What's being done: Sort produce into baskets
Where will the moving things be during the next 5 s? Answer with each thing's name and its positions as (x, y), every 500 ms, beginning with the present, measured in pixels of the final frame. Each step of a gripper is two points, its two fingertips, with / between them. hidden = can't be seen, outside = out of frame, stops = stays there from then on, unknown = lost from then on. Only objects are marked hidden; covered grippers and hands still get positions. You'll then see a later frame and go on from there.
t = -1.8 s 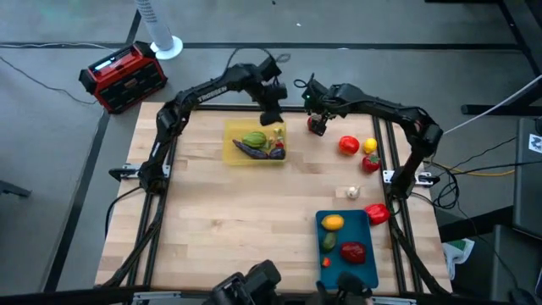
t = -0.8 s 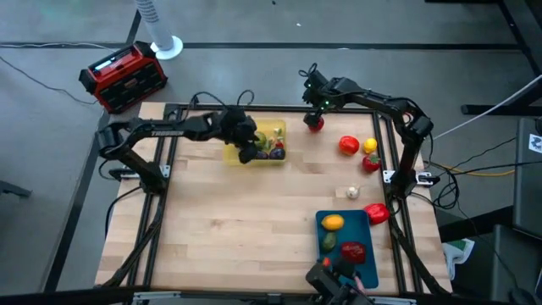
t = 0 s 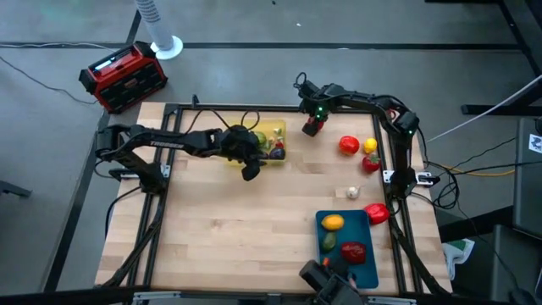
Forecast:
robot's right gripper: (310, 131)/(320, 117) (311, 131)/(319, 120) (313, 139)/(319, 126) (316, 178)/(320, 161) (327, 220)/(331, 201) (347, 235)/(353, 217) (354, 234)/(359, 216) (354, 236)/(359, 214) (361, 227)/(363, 207) (365, 230)/(364, 208) (373, 238)/(371, 216)

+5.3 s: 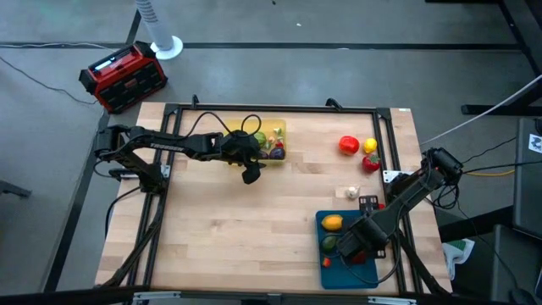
red bell pepper: (376, 213) (376, 213) (376, 213) (376, 213) (377, 212) (377, 213) (377, 213) hidden hidden hidden (274, 134)
robot's right gripper: (373, 238)/(371, 216) (373, 237)/(370, 215) (384, 223)/(375, 204) (382, 223)/(372, 205) (382, 222)/(372, 204) (380, 224)/(371, 207) (383, 225)/(376, 209) (384, 222)/(378, 205) (370, 218)/(366, 201) (347, 191)/(344, 174) (291, 160)/(292, 143)

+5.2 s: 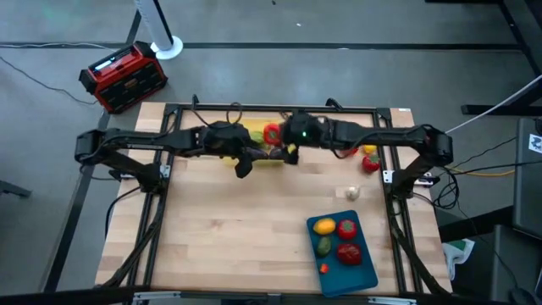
green chayote: (254, 139) (254, 139) (253, 139) (245, 137) (240, 135) stops
robot's right gripper: (276, 143)/(280, 126) (269, 135)/(275, 120) (270, 138)/(274, 123) (272, 137)/(278, 119) (285, 134)/(290, 115) (316, 138)/(322, 119) (340, 145)/(346, 127) (347, 149)/(353, 132) (345, 151)/(352, 135) (348, 153)/(353, 140) (344, 155)/(350, 143)

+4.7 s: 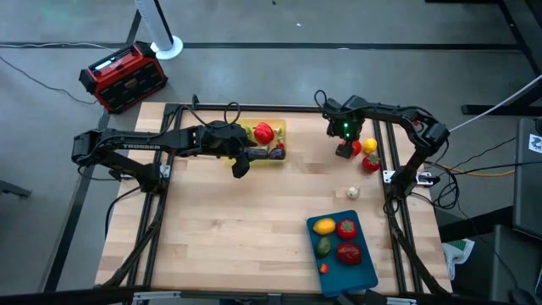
bright red tomato: (351, 147) (344, 160) (338, 202) (337, 224) (338, 231) (337, 234) stops
robot's right gripper: (347, 153)/(352, 141) (338, 166)/(344, 154) (335, 209)/(337, 194) (335, 236)/(336, 218) (337, 241)/(338, 222) (339, 242)/(339, 220) (350, 216)/(353, 196) (350, 198)/(353, 178) (356, 200)/(356, 184) (353, 199)/(353, 186) (353, 196)/(353, 188)

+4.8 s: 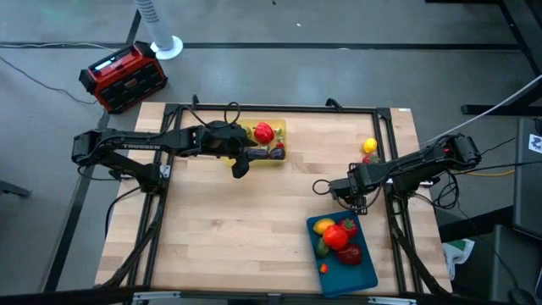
white garlic bulb: hidden hidden hidden hidden (282, 148) (275, 136) (274, 140) (277, 138) stops
robot's left gripper: (258, 146)/(261, 156) (258, 146)/(261, 156) (258, 146)/(261, 156) (266, 148)/(267, 160) (267, 159)/(267, 172) (263, 148)/(263, 161) (225, 140)/(225, 153) (221, 146)/(221, 158) (218, 153)/(218, 164) (214, 156)/(214, 167) (214, 158)/(214, 169)
robot's right gripper: (353, 197)/(353, 187) (351, 196)/(351, 189) (340, 184)/(340, 176) (304, 179)/(306, 172) (284, 151)/(288, 143) (277, 138)/(281, 132) (276, 143)/(280, 137) (274, 145)/(282, 134) (276, 149)/(287, 133) (297, 147)/(308, 130) (339, 157)/(352, 142)

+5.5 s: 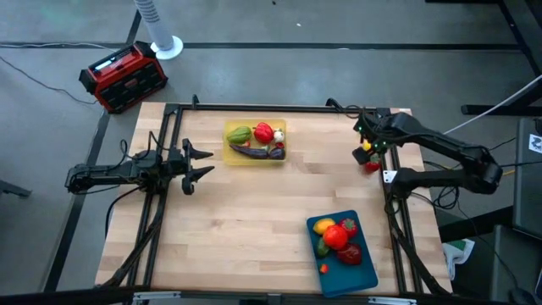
dark red tomato: (371, 164) (371, 164) (370, 164) (367, 163) (361, 162) (345, 173) (335, 216) (339, 250) (341, 266) (341, 280) (340, 277)
robot's right gripper: (362, 157)/(379, 146) (368, 167)/(384, 157) (363, 169)/(379, 160) (358, 168)/(374, 160) (358, 167)/(371, 161) (336, 176)/(347, 169) (326, 221)/(336, 210) (336, 264)/(343, 249) (340, 270)/(347, 254) (345, 276)/(353, 257) (338, 256)/(346, 239)

